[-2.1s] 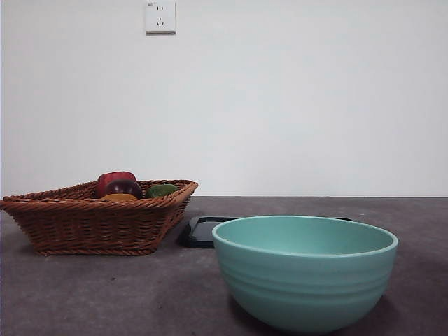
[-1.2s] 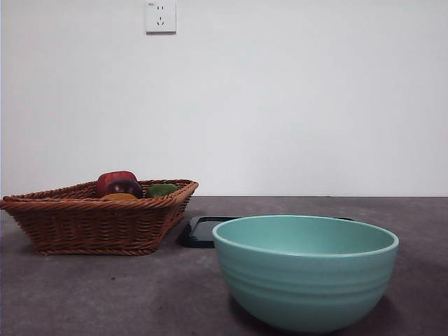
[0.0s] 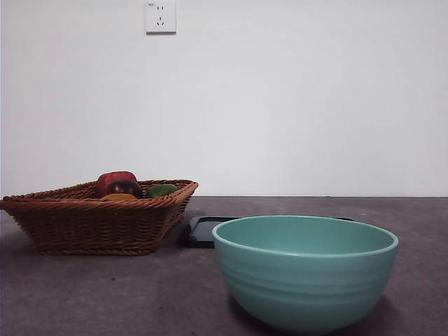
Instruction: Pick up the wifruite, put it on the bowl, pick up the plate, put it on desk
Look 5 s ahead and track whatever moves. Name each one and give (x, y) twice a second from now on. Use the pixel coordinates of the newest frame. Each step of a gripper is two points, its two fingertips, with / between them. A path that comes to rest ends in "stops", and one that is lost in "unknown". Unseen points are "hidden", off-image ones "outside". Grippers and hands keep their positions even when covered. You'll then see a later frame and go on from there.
left gripper: outside outside outside outside outside outside outside (30, 135)/(105, 111) (71, 167)/(140, 154) (82, 210)/(149, 205) (85, 219)/(140, 215)

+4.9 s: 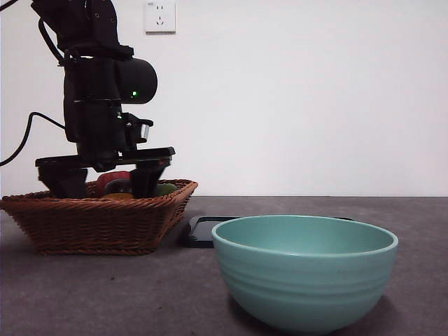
orange fruit: (118, 211) (108, 150) (133, 48) (244, 76) (295, 201) (299, 256) (309, 275) stops
left gripper: (84, 227)/(140, 223) (92, 160)/(137, 161) (111, 59)/(169, 64) (215, 93)/(291, 93) (268, 216)/(344, 227) (272, 268)/(346, 279) (262, 262)/(365, 273) (260, 216)/(381, 225) outside outside outside

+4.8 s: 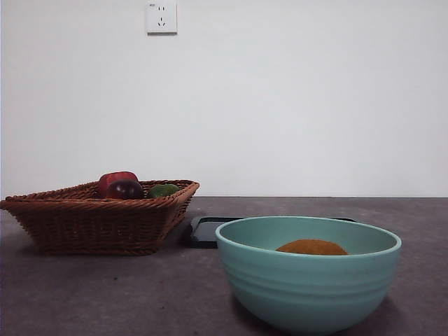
orange fruit: (309, 275) (309, 275) (309, 275) (309, 275) (309, 275) (305, 275) (295, 256) hidden (279, 201) hidden hidden
teal bowl: (307, 272) (307, 272) (307, 272) (307, 272) (307, 272) (307, 272) (297, 255) (285, 197) (277, 200) (278, 208) (279, 213)
right gripper: outside outside outside (343, 86)/(418, 127) (351, 192)/(428, 203) (354, 251)/(390, 248) (345, 236)/(353, 233) (327, 182)/(333, 181) (311, 189)/(316, 190) (301, 179)/(330, 181) (295, 173)/(339, 176)

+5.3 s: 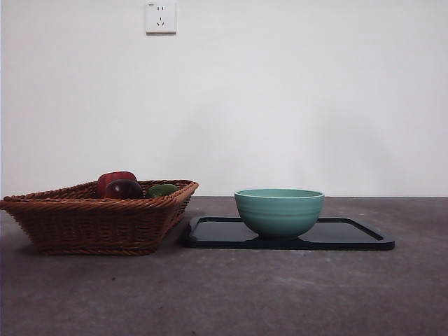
left gripper: outside outside outside outside outside outside (211, 97)/(291, 75) (249, 144)/(312, 140) (251, 184)/(309, 188) (252, 202)/(308, 206) (257, 209)/(309, 213)

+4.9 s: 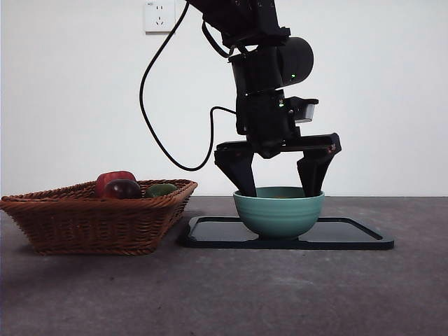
orange fruit: (281, 212) hidden (277, 139) (221, 59) (119, 62) (81, 149) (104, 211) stops
left gripper: (255, 207)/(311, 212) (267, 200)/(301, 203) (263, 140)/(299, 143) (203, 61)/(245, 60) (99, 65)/(147, 63) (62, 153)/(109, 151) (85, 211)/(126, 209) (85, 163)/(149, 161) (67, 29)/(134, 8) outside outside

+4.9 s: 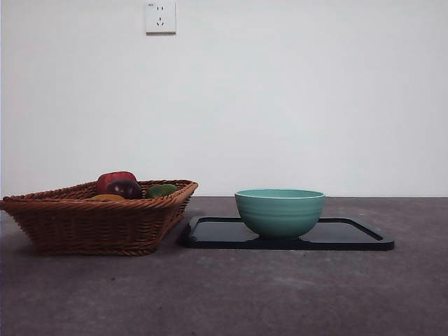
teal bowl: (280, 213) (280, 213) (280, 213) (280, 213) (280, 213) (279, 212) (299, 131) (291, 201) (296, 266) (298, 270) (298, 270)
right gripper: outside outside (335, 36)/(415, 85) (273, 119)/(341, 140) (281, 202)/(341, 213) (316, 206)/(321, 207) (342, 118)/(348, 119) (338, 173)/(345, 172) (343, 246)/(350, 243) (310, 175)/(380, 182) outside

